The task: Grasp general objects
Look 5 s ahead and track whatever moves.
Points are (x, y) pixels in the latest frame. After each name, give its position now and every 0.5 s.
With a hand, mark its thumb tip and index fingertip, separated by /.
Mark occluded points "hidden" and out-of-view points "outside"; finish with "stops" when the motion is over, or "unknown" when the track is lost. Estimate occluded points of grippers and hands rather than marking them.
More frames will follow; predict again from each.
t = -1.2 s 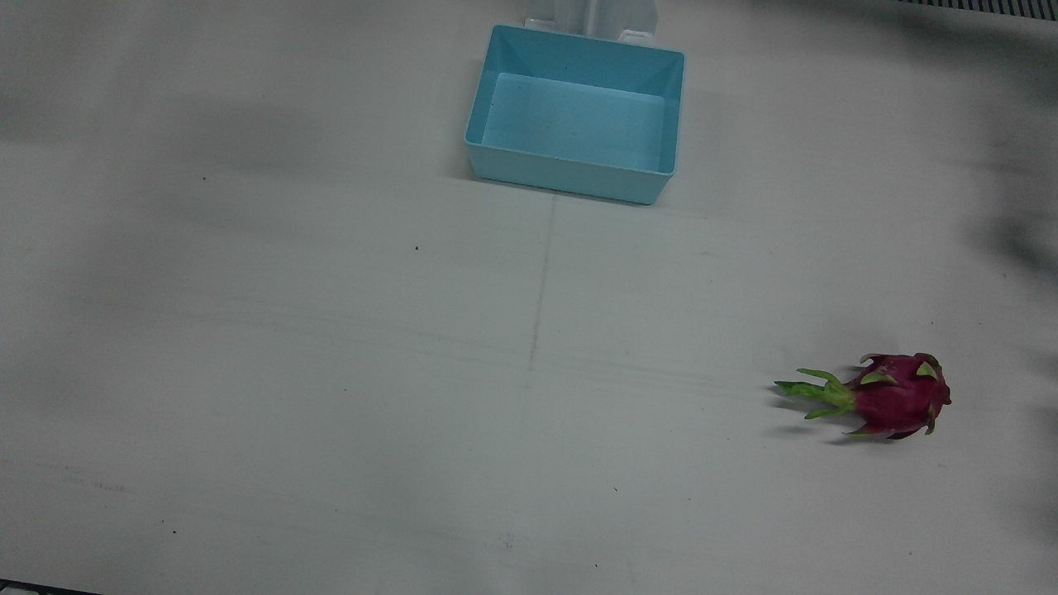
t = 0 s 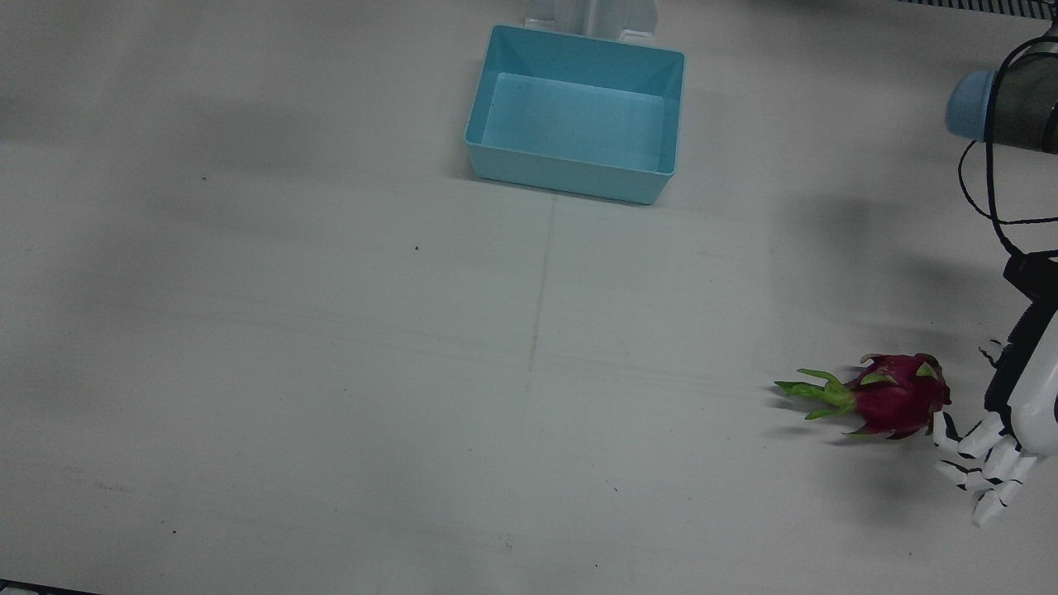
dragon fruit: (884, 395) (884, 395) (884, 395) (884, 395) (884, 395) (884, 396) (884, 396) (879, 387) (860, 364) (790, 293) (721, 223)
robot hand: (982, 345)/(939, 413) (992, 339)/(963, 404) (995, 333)/(976, 394) (938, 326)/(912, 385) (915, 328)/(886, 387) (908, 334)/(877, 395) (900, 339)/(869, 401) (896, 338)/(863, 394) (876, 323)/(841, 371) (807, 262)/(768, 296) (737, 201)/(695, 220)

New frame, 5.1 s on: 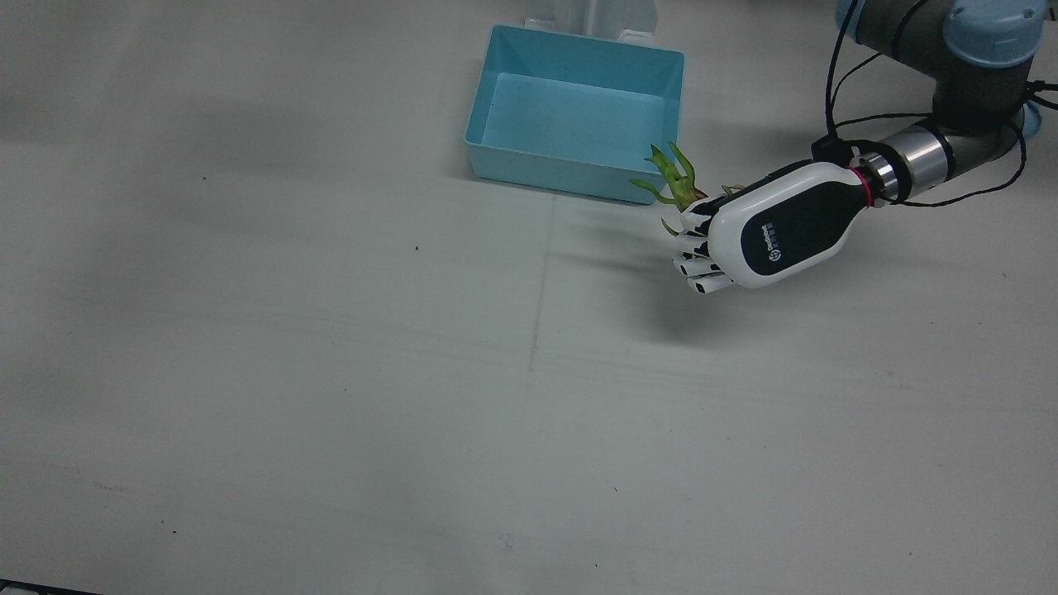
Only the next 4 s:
dragon fruit: (712, 215) (668, 127) (627, 48) (616, 35) (585, 60) (547, 98) stops
robot hand: (729, 193)/(686, 212) (685, 104)/(640, 104) (646, 23)/(598, 8) (639, 10)/(584, 2) (631, 14)/(577, 1) (627, 30)/(578, 9) (678, 136)/(638, 117) outside outside

